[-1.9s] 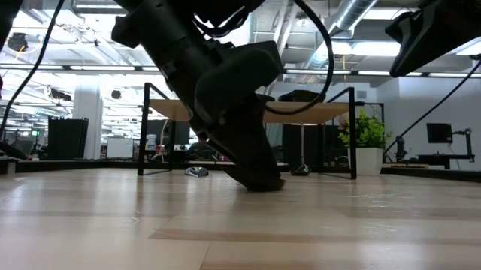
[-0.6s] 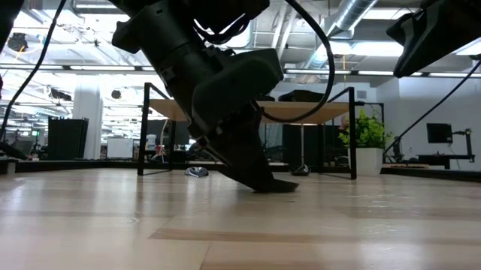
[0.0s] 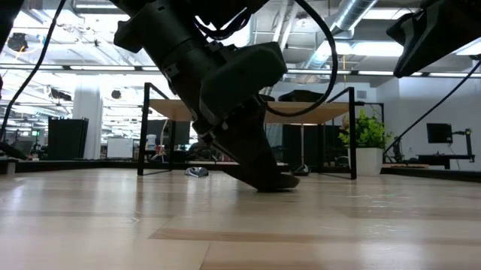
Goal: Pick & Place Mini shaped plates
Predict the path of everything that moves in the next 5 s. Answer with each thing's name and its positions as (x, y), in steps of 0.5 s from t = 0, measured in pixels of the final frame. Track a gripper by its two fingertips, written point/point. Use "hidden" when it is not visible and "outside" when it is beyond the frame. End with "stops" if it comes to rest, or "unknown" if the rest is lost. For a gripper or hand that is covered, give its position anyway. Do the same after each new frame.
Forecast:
dark mini shaped plate: (262, 178) (262, 143) (230, 50) (202, 27) (194, 45) (200, 66) (208, 87) (208, 91) (208, 98) stops
robot's left gripper: (273, 180)/(273, 180) (277, 133)/(277, 133) (243, 38)/(243, 38) (206, 23)/(206, 23) (197, 40)/(196, 40) (202, 70)/(201, 70) (209, 86)/(209, 86) (209, 90)/(209, 90) (210, 90)/(209, 90) (209, 89)/(208, 89) (220, 82)/(220, 82)
robot's right gripper: (401, 72)/(395, 74) (400, 72)/(395, 74) (368, 58)/(365, 61) (312, 33)/(313, 38) (304, 32)/(306, 38) (277, 58)/(280, 63) (267, 85)/(271, 88) stops

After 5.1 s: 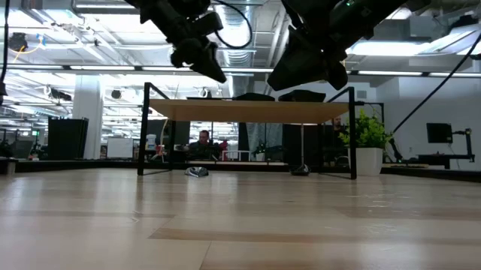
robot's left gripper: (224, 81)/(223, 82) (227, 94)/(226, 95) (225, 95)/(225, 96) (220, 99)/(219, 99) (224, 96)/(224, 97) (220, 101)/(219, 102) (219, 79)/(219, 80) (196, 53)/(195, 53) (214, 84)/(215, 83) (219, 98)/(219, 98) (215, 102)/(215, 102)
robot's right gripper: (268, 83)/(271, 87) (268, 83)/(272, 87) (268, 84)/(272, 88) (268, 84)/(272, 88) (269, 85)/(273, 88) (271, 87)/(274, 90) (271, 88)/(275, 91) (275, 92)/(278, 95) stops

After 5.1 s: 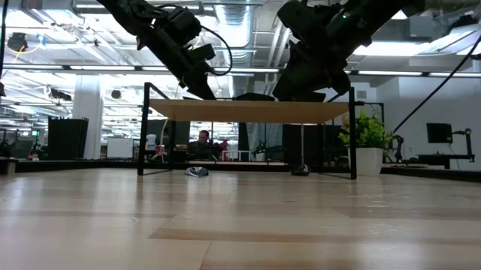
robot's left gripper: (215, 102)/(215, 102) (215, 103)/(216, 103) (216, 97)/(217, 97) (216, 101)/(216, 101) (216, 100)/(217, 100) (214, 103)/(215, 103) (214, 103)/(214, 103) (214, 84)/(215, 84) (207, 47)/(207, 46) (163, 58)/(163, 55) (142, 63)/(139, 53)
robot's right gripper: (273, 95)/(277, 98) (273, 95)/(277, 98) (273, 95)/(277, 98) (273, 95)/(277, 98) (273, 96)/(277, 99) (273, 96)/(276, 99) (273, 96)/(276, 99) (272, 96)/(276, 99) (283, 85)/(287, 86) (340, 82)/(344, 86) (339, 142)/(345, 144)

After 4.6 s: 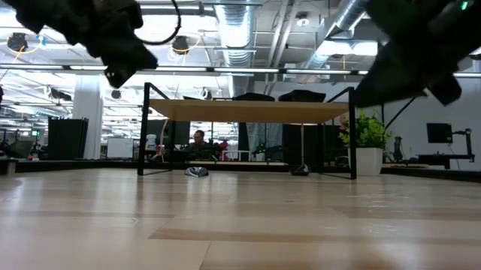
robot's left gripper: (156, 66)/(155, 62) (134, 64)/(130, 52) (110, 58)/(104, 42) (116, 21)/(106, 5) (118, 65)/(112, 54) (123, 75)/(118, 64) (120, 84)/(116, 75) (119, 90)/(115, 81) (118, 92)/(114, 83) (118, 93)/(114, 84) (116, 96)/(112, 87)
robot's right gripper: (348, 98)/(352, 101) (329, 159)/(337, 160) (308, 177)/(324, 174) (294, 163)/(310, 165) (289, 185)/(304, 183) (293, 172)/(307, 172) (293, 171)/(307, 170) (291, 171)/(303, 171) (294, 167)/(305, 168) (293, 159)/(305, 161) (295, 159)/(306, 160)

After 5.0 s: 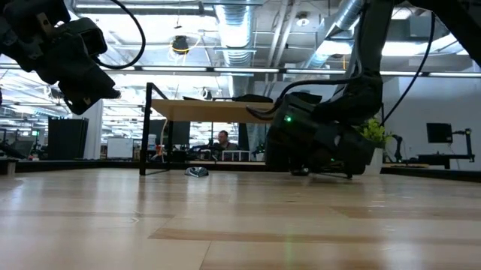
dark mini shaped plate: (300, 170) (293, 171) (284, 172) (261, 173) (248, 175) (246, 178) stops
robot's left gripper: (116, 96)/(112, 87) (115, 96)/(112, 88) (115, 96)/(112, 88) (116, 95)/(112, 86) (118, 89)/(115, 80) (118, 85)/(114, 75) (119, 84)/(115, 74) (120, 83)/(115, 73) (120, 82)/(116, 72) stops
robot's right gripper: (295, 159)/(306, 160) (288, 166)/(299, 167) (276, 175)/(287, 176) (250, 174)/(262, 175) (228, 176)/(241, 180) (252, 154)/(264, 157) (246, 131)/(257, 134) (229, 143)/(237, 146) (228, 145)/(233, 150) (227, 191)/(231, 192) (192, 200)/(201, 197)

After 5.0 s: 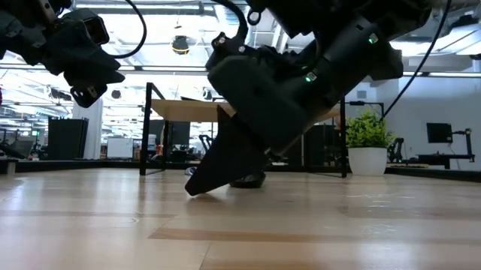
robot's left gripper: (122, 79)/(118, 69) (122, 79)/(118, 69) (122, 79)/(118, 69) (122, 79)/(118, 68) (122, 79)/(118, 69) (122, 79)/(118, 69) (122, 79)/(118, 69) (122, 79)/(118, 69) (131, 81)/(127, 72) (191, 86)/(188, 81) (222, 114)/(220, 113)
robot's right gripper: (192, 200)/(201, 197) (199, 199)/(208, 196) (221, 200)/(230, 197) (257, 192)/(263, 187) (287, 186)/(293, 180) (267, 181)/(277, 180) (268, 186)/(278, 184) (273, 186)/(283, 183) (297, 102)/(301, 105) (342, 81)/(342, 84) (359, 131)/(357, 130)

